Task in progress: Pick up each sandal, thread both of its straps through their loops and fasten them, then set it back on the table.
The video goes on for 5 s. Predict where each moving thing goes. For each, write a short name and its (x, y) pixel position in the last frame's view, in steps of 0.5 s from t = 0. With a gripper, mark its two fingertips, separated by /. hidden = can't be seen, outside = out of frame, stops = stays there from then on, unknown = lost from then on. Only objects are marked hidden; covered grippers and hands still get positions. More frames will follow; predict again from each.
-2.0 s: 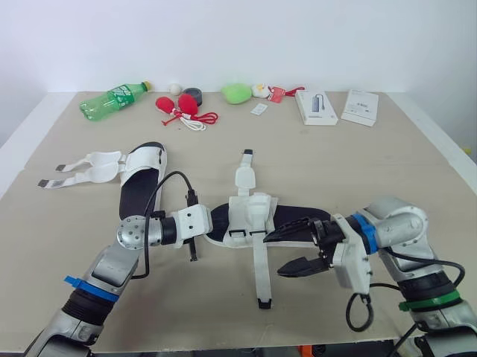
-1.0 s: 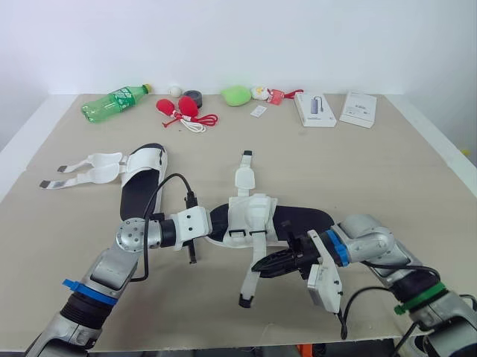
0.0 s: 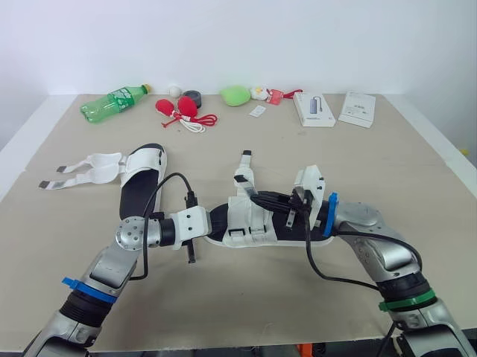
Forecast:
right gripper: (250, 198)/(250, 196) (249, 179)/(253, 169) (250, 177)/(255, 166) (254, 191)/(255, 187) (254, 185)/(257, 180) (253, 169)/(261, 160) (245, 168)/(253, 165) (228, 164)/(234, 166) (225, 156)/(229, 158) (229, 177)/(231, 179) (230, 216)/(231, 219)

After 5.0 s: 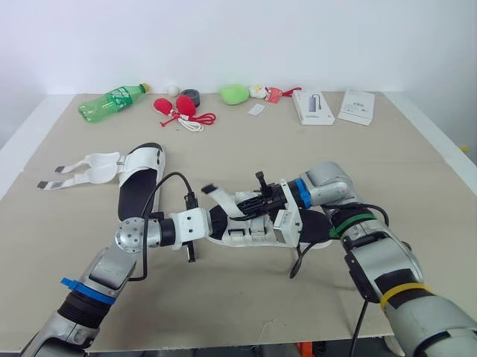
white and black strap sandal: (265, 221) (265, 221) (265, 221) (265, 221) (265, 221) (263, 215) (262, 212) stops
right gripper: (230, 216)/(231, 219) (224, 203)/(233, 217) (235, 164)/(243, 202) (259, 208)/(265, 246) (238, 243)/(235, 278) (235, 236)/(231, 268) (233, 242)/(230, 256) (233, 245)/(232, 250) (231, 246)/(231, 250) (230, 249)/(231, 252) (225, 208)/(226, 210)

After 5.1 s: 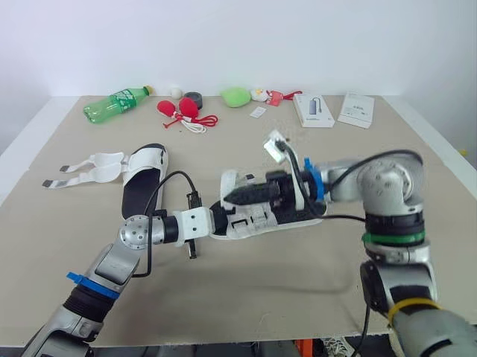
right gripper: (224, 198)/(225, 200) (228, 204)/(230, 206) (233, 210)/(235, 212) (233, 214)/(234, 217) (231, 218)/(232, 221) (229, 222)/(231, 225) (229, 212)/(230, 214) (230, 205)/(231, 208) (231, 206)/(232, 209) (234, 213)/(234, 221) (247, 203)/(244, 233)

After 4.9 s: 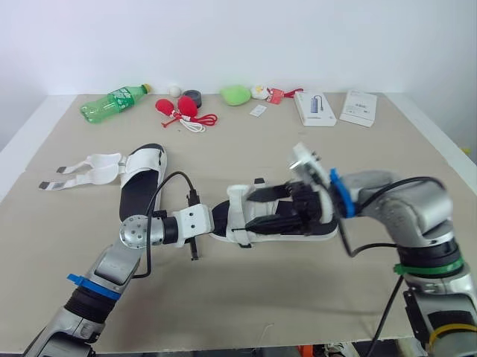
right gripper: (246, 198)/(244, 228) (250, 225)/(244, 253) (246, 239)/(241, 258) (237, 245)/(238, 250) (245, 269)/(246, 274) (257, 271)/(258, 298) (247, 257)/(257, 282) (233, 248)/(244, 266) (232, 249)/(238, 257) (231, 216)/(233, 217) (233, 194)/(234, 192)

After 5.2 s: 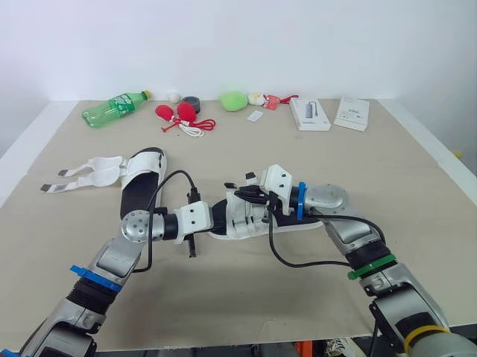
white and black strap sandal: (264, 212) (264, 211) (264, 211) (265, 211) (265, 211) (258, 213) (255, 213) (264, 209) (293, 195) (322, 181) (340, 174)
white and black strap sandal: (136, 181) (136, 181) (136, 181) (136, 181) (135, 181) (125, 184) stops
left gripper: (229, 219)/(229, 225) (229, 219)/(229, 225) (229, 219)/(229, 225) (229, 219)/(229, 225) (227, 204)/(228, 219) (217, 191)/(222, 229) (213, 197)/(220, 235) (213, 198)/(221, 235) (219, 194)/(229, 229) (224, 189)/(237, 223) (230, 184)/(243, 217)
right gripper: (234, 193)/(236, 190) (227, 177)/(230, 164) (230, 175)/(233, 165) (236, 176)/(238, 171) (279, 167)/(284, 146) (279, 196)/(282, 168) (264, 200)/(260, 173) (271, 196)/(266, 175) (297, 186)/(298, 170) (322, 175)/(329, 165) (336, 168)/(349, 162)

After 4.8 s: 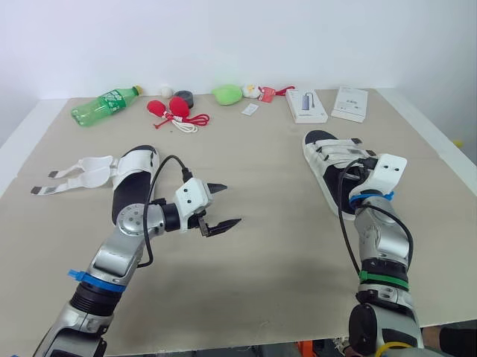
white and black strap sandal: (125, 184) (125, 184) (125, 184) (125, 184) (125, 184) (125, 183) (124, 182) (158, 205) (204, 223) (214, 226) (222, 228)
left gripper: (227, 187)/(241, 219) (229, 178)/(242, 210) (198, 167)/(224, 188) (134, 178)/(181, 182) (116, 175)/(163, 175) (124, 171)/(168, 173) (145, 169)/(160, 173) (168, 205)/(177, 213) (203, 237)/(209, 247) (209, 239)/(215, 252) (212, 234)/(221, 266)
right gripper: (338, 168)/(348, 162) (329, 169)/(345, 159) (290, 175)/(306, 152) (227, 190)/(229, 161) (217, 197)/(217, 165) (213, 199)/(215, 166) (207, 200)/(209, 167) (231, 198)/(236, 168) (264, 219)/(267, 190) (267, 226)/(268, 196) (268, 230)/(269, 200)

